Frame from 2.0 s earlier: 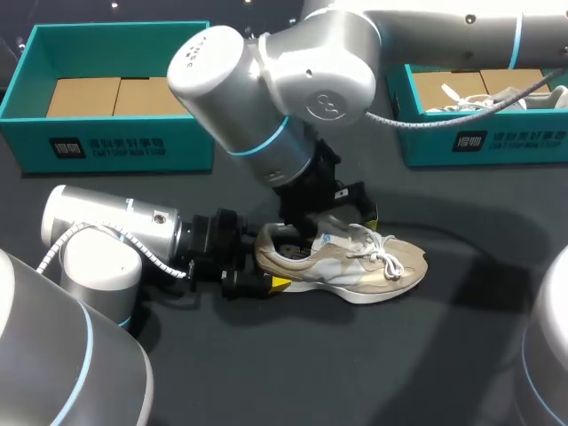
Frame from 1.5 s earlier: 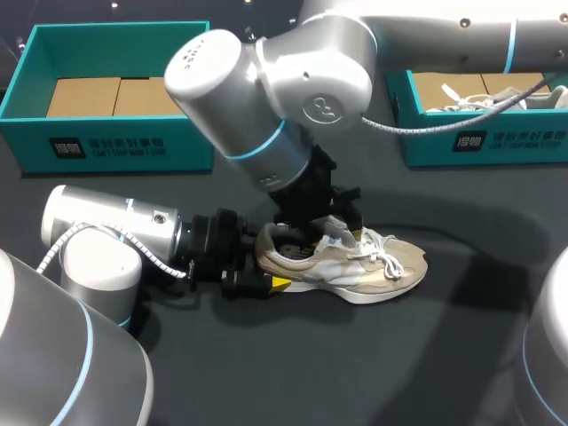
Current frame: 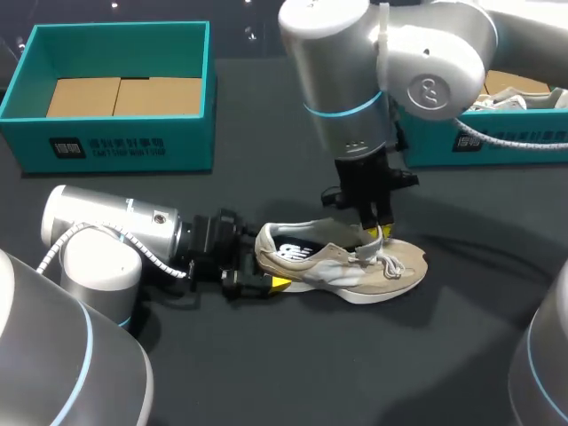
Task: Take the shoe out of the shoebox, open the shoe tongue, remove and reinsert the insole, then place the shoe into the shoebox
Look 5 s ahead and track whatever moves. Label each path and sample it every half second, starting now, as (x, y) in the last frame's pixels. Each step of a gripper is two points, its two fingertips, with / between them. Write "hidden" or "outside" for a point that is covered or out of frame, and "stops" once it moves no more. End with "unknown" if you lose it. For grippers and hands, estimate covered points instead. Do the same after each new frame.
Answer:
robot's right gripper: (378, 236)/(380, 236) (403, 241)/(405, 240) (408, 246)/(432, 244) (406, 228)/(429, 225) (374, 200)/(395, 190) (328, 197)/(328, 197) (313, 215)/(313, 215) (300, 221)/(300, 221) (294, 234)/(294, 234) (296, 238)/(296, 238) (299, 248)/(299, 248)

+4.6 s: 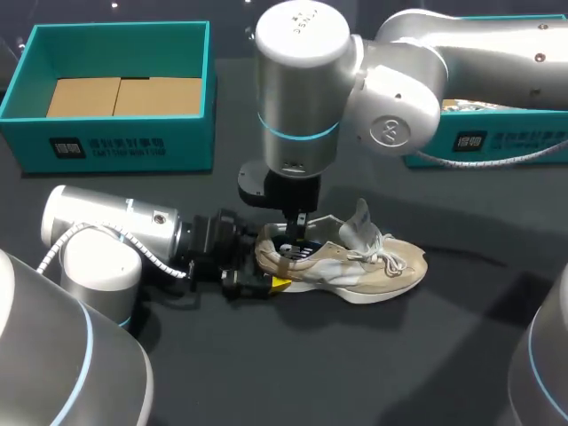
black insole: (337, 263) (337, 263) (337, 263) (338, 262) (337, 263) (337, 261) (336, 259) (335, 256) (325, 249) (304, 243) (304, 243)
robot's right gripper: (295, 240)/(295, 240) (302, 249)/(302, 249) (328, 250)/(328, 250) (336, 264)/(340, 249) (334, 267)/(337, 258) (334, 266)/(335, 265) (340, 266)/(340, 265) (345, 254)/(345, 252) (333, 244)/(332, 242) (307, 238)/(306, 235) (309, 235)/(308, 221)

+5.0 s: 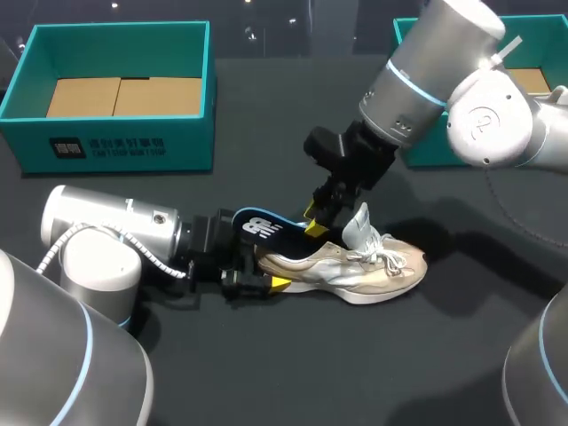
black insole: (304, 243) (304, 243) (304, 243) (304, 243) (288, 241) (282, 231) (275, 199) (293, 187) (321, 177) (347, 197) (373, 225)
robot's right gripper: (309, 235)/(308, 221) (303, 238)/(302, 222) (294, 242)/(293, 228) (287, 243)/(286, 236) (272, 239)/(271, 237) (267, 235)/(266, 234) (264, 192)/(263, 190) (275, 174)/(274, 172) (311, 167)/(311, 165) (341, 180)/(340, 178) (368, 204)/(367, 202)

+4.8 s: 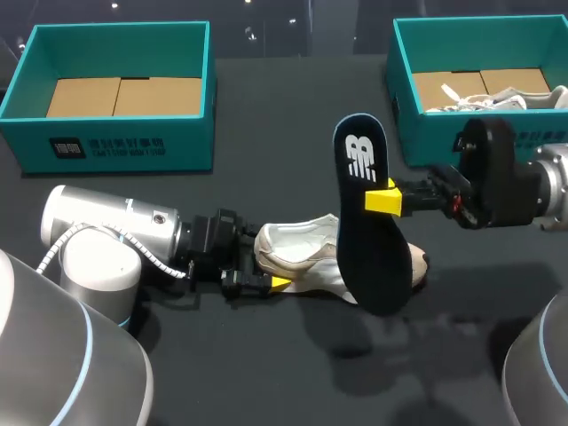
black insole: (370, 219) (377, 234) (381, 244) (382, 245) stops
robot's left gripper: (290, 246)/(290, 283) (290, 246)/(290, 283) (290, 246)/(290, 283) (287, 246)/(286, 286) (275, 238)/(268, 279) (273, 240)/(267, 281) (275, 237)/(271, 277) (278, 235)/(276, 275) (278, 237)/(276, 276) (287, 231)/(285, 271) (304, 203)/(301, 244)
robot's right gripper: (363, 200)/(363, 199) (374, 212)/(373, 210) (377, 225)/(376, 224) (379, 226)/(378, 224) stops

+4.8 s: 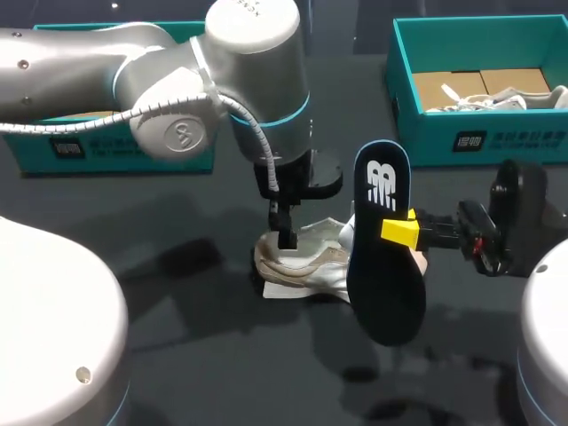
beige sneaker: (340, 261) (340, 261) (340, 261) (341, 261) (343, 255) (342, 249) (334, 246) (325, 249) (316, 259) (313, 274) (316, 285)
robot's left gripper: (295, 208)/(292, 249) (319, 209)/(319, 247) (322, 234)/(323, 258) (322, 248)/(322, 249) (331, 235)/(331, 237) (333, 231)/(332, 232) (327, 226)/(326, 226) (332, 227)/(330, 228) (325, 235)/(323, 235) (325, 250)/(323, 250) (328, 265)/(327, 265)

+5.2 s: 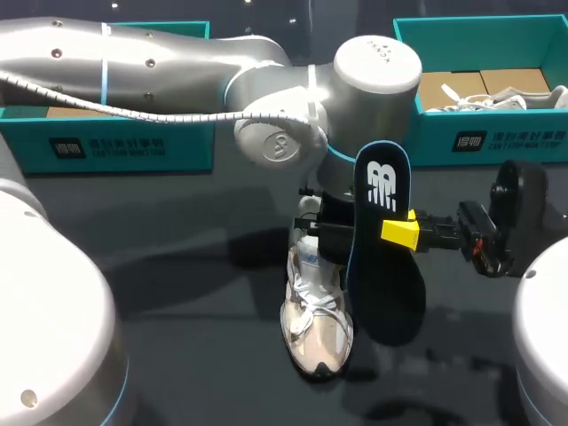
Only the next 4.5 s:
black insole: (385, 248) (385, 248) (385, 248) (385, 248) (386, 247) (395, 225) (409, 189) (419, 156) (416, 150) (404, 130)
robot's left gripper: (331, 268)/(329, 267) (369, 248)/(331, 248) (363, 221)/(312, 229) (367, 185)/(320, 204) (366, 167)/(327, 193) (352, 142)/(327, 177) (337, 133)/(327, 171) (336, 121)/(330, 160) (330, 116)/(323, 156) (330, 116)/(323, 156)
robot's right gripper: (381, 229)/(381, 227) (381, 228)/(381, 227) (381, 228)/(381, 227) (381, 228)/(381, 227) (382, 228)/(381, 227) (394, 204)/(394, 203) (407, 163)/(406, 162) (415, 128)/(415, 128) (411, 122)/(411, 123) (396, 99)/(396, 100)

